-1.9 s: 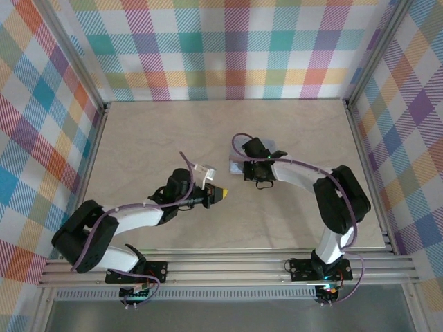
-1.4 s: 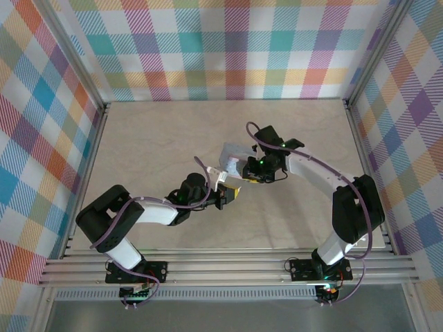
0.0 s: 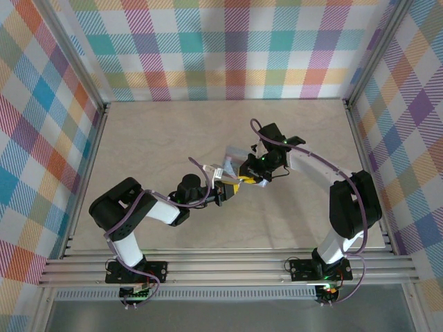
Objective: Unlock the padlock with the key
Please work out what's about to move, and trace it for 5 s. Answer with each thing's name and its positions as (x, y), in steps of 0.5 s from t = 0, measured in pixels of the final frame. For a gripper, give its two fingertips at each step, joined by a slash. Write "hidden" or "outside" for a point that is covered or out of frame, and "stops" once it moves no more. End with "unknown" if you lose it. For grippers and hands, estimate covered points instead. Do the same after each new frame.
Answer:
small blue padlock: (242, 180) (241, 179) (239, 178) (244, 180) (244, 179) (247, 178) (248, 180) (249, 181) (249, 190) (248, 193) (247, 193)
small silver key: (239, 183) (238, 183) (237, 182) (242, 183) (240, 181) (242, 180) (245, 183) (246, 183) (246, 192) (245, 195) (244, 196)
robot's left gripper: (237, 186)/(237, 186) (236, 184)/(236, 184) (236, 183)/(236, 183) (240, 184)/(240, 184) (239, 180)/(239, 180) (241, 179)/(241, 179) (244, 184)/(244, 184) (246, 183)/(246, 183) (246, 189)/(246, 189) (244, 196)/(244, 196) (244, 196)/(244, 196)
robot's right gripper: (240, 177)/(243, 179) (240, 177)/(243, 178) (239, 176)/(242, 178) (242, 177)/(245, 178) (243, 176)/(245, 178) (244, 174)/(246, 176) (246, 179)/(249, 181) (246, 180)/(249, 182) (247, 185)/(249, 187) (244, 191)/(253, 196) (246, 188)/(254, 195)

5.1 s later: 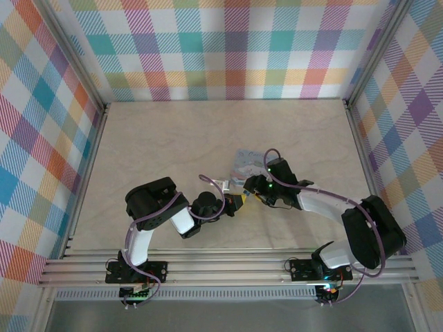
robot's left gripper: (244, 196)/(244, 196) (244, 197)/(245, 197) (244, 198)/(244, 198) (246, 201)/(246, 201) (245, 202)/(245, 202) (247, 200)/(247, 200) (247, 201)/(247, 201) (247, 203)/(247, 203) stops
robot's right gripper: (245, 187)/(253, 194) (243, 187)/(250, 193) (246, 190)/(248, 191) (247, 193)/(248, 195) (245, 194)/(247, 195) (240, 189)/(251, 196) (245, 189)/(258, 197) (245, 195)/(254, 200) (245, 197)/(253, 201) (249, 200)/(250, 200) (251, 198)/(251, 198)

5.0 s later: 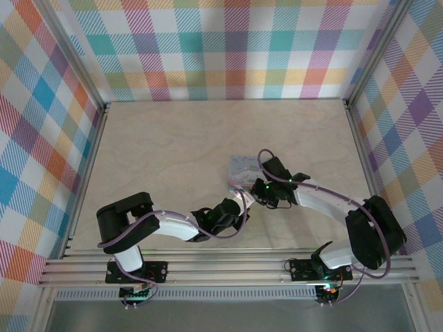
light blue cartoon tin box: (251, 175) (252, 177) (254, 176) (256, 173) (258, 169) stops
small blue padlock: (253, 198) (254, 200) (257, 201) (258, 196) (252, 188) (258, 191) (262, 188) (264, 174) (242, 177) (200, 194) (201, 196)
small silver key: hidden hidden (253, 205) (254, 201) (249, 193) (254, 195) (258, 191) (260, 177) (238, 181) (198, 202) (201, 203)
robot's left gripper: (247, 204)/(247, 204) (240, 199)/(247, 204) (227, 194)/(234, 199) (223, 194)/(230, 199) (219, 193)/(227, 198) (216, 194)/(223, 199) (207, 194)/(216, 199) (182, 185)/(207, 196) (158, 187)/(186, 189) (151, 206)/(178, 202) (152, 201)/(178, 197)
robot's right gripper: (251, 198)/(251, 198) (254, 200)/(254, 200) (260, 198)/(260, 198) (262, 194)/(262, 194) (259, 186)/(259, 187) (269, 191)/(269, 191) (269, 186)/(269, 186) (267, 178)/(267, 178) (243, 176)/(243, 176) (201, 190)/(203, 190) (208, 167)/(224, 164)

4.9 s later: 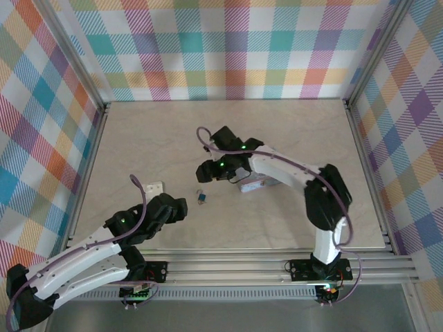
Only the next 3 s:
robot's left gripper: (154, 205)/(180, 202) (138, 167)/(165, 165) (127, 178)/(152, 175) (132, 175)/(156, 170) (143, 167)/(166, 166) stops
robot's right gripper: (201, 178)/(213, 177) (275, 146)/(301, 147) (297, 167)/(322, 169) (299, 161)/(323, 164) stops

